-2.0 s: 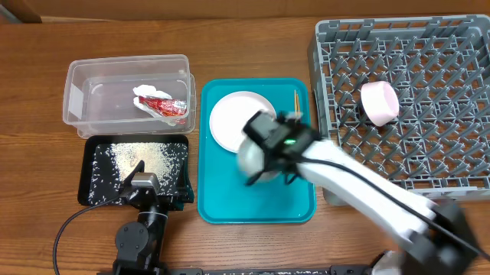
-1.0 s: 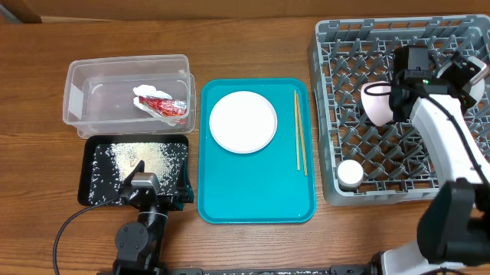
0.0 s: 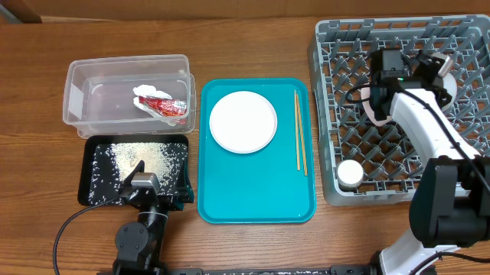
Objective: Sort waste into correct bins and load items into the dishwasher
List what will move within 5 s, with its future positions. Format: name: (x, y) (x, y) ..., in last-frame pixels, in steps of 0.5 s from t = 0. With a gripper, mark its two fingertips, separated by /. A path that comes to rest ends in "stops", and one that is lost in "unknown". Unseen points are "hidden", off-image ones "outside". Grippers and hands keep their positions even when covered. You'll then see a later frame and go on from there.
white bowl: (440, 89) (438, 87) (421, 91) (406, 98) stops
wooden chopstick: (297, 130) (297, 130) (297, 130) (297, 130) (297, 130) (302, 125) (318, 108) (335, 91) (348, 78) hidden hidden
robot's right gripper: (454, 102)/(454, 102) (452, 103)/(452, 103) (424, 105)/(442, 109) (392, 83)/(417, 90) (282, 134)/(301, 133) (288, 148)/(300, 147) (295, 155)/(296, 155) (331, 98)/(332, 98) (341, 115)/(347, 115) (294, 125)/(312, 121) (293, 141)/(305, 139)

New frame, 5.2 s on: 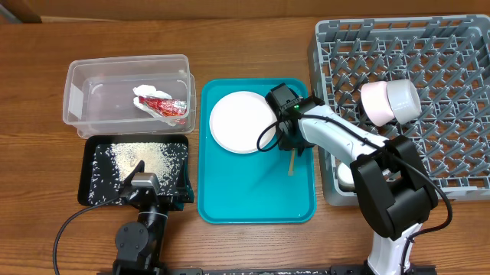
wooden chopstick: (296, 135) (311, 102) (329, 95) hidden hidden hidden hidden hidden hidden hidden hidden
pale pink plate: (243, 122) (243, 122) (243, 122) (243, 122) (242, 125) (250, 121) (311, 66) (367, 48) (368, 52) (360, 67) (351, 83)
robot's right gripper: (295, 142)/(303, 141) (300, 142)/(300, 142) (342, 94)/(342, 94) (307, 112)/(327, 109) (267, 126)/(285, 128) (278, 137)/(278, 137) (360, 78)/(361, 78) (402, 68)/(402, 68) (392, 72)/(393, 72) (383, 73)/(384, 73) (345, 76)/(371, 76)

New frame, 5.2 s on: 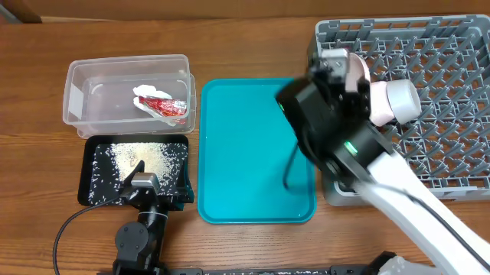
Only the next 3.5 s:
robot's right gripper: (322, 85)/(364, 85) (301, 151)/(348, 133) (362, 146)/(414, 139) (357, 152)/(396, 151) (353, 155)/(388, 154) stops

